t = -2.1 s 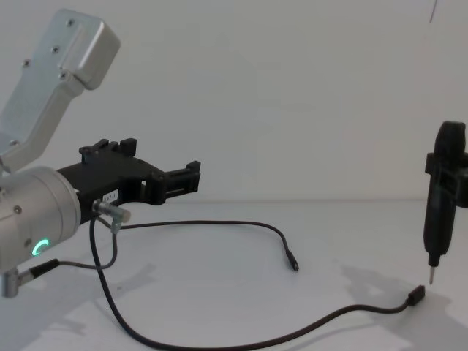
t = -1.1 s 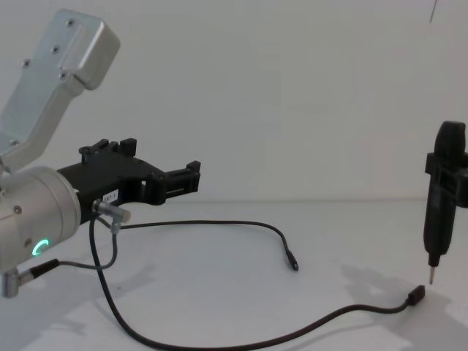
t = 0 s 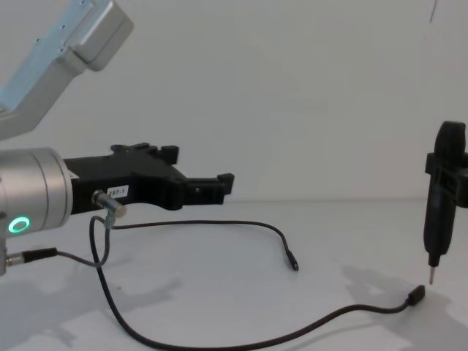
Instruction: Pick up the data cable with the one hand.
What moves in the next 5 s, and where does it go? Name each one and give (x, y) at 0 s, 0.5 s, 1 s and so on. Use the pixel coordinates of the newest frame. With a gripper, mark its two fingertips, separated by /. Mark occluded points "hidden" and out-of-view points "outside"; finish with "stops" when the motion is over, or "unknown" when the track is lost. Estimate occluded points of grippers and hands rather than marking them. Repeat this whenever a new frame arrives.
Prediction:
black data cable: (241, 288) (241, 288) (241, 288) (241, 288) (241, 288) (241, 288) (241, 287) (230, 284) (230, 281) (219, 263) (209, 248)
black voltage tester pen: (443, 196) (443, 196) (443, 196) (443, 196) (443, 196) (443, 196) (443, 196) (443, 196) (448, 180) (456, 139) (457, 115)
left gripper: (227, 183)/(171, 154) (267, 203)/(217, 170) (320, 251)/(274, 212) (347, 278)/(297, 238) (355, 290)/(311, 252) (359, 298)/(322, 264) (363, 306)/(334, 276) (347, 295)/(341, 287) (341, 290)/(337, 284) (319, 252)/(314, 246) (302, 216)/(298, 208)
right gripper: (440, 173)/(430, 163) (440, 173)/(430, 163) (440, 173)/(430, 163) (440, 173)/(430, 163) (440, 173)/(430, 163) (440, 173)/(430, 163) (440, 173)/(430, 163) (440, 173)/(430, 163) (449, 156)/(436, 147) (463, 104)/(451, 98) (467, 79)/(456, 74)

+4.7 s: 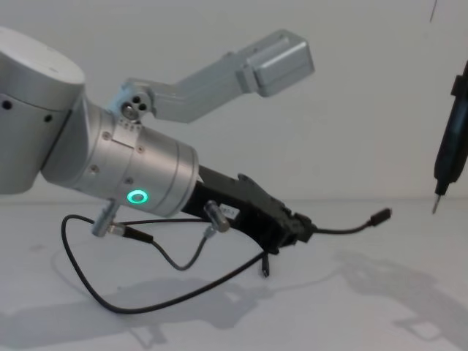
black data cable: (213, 255) (207, 243) (206, 241) (205, 238) stops
black voltage tester pen: (458, 127) (456, 107) (443, 99) (429, 91) (416, 83) (415, 84) (414, 85) (414, 87) (413, 91) (412, 94) (411, 96)
left gripper: (309, 230)/(304, 223) (298, 206)/(294, 198) (296, 203)/(292, 195) (295, 199)/(291, 191) (293, 195)/(290, 188) stops
right gripper: (467, 91)/(456, 86) (467, 72)/(457, 67) (452, 64)/(443, 59) (437, 57)/(428, 52) (423, 50)/(414, 45) (420, 51)/(412, 47) (419, 52)/(411, 48) (418, 54)/(411, 50) (417, 57)/(409, 54) (415, 61)/(408, 58) (413, 63)/(406, 60)

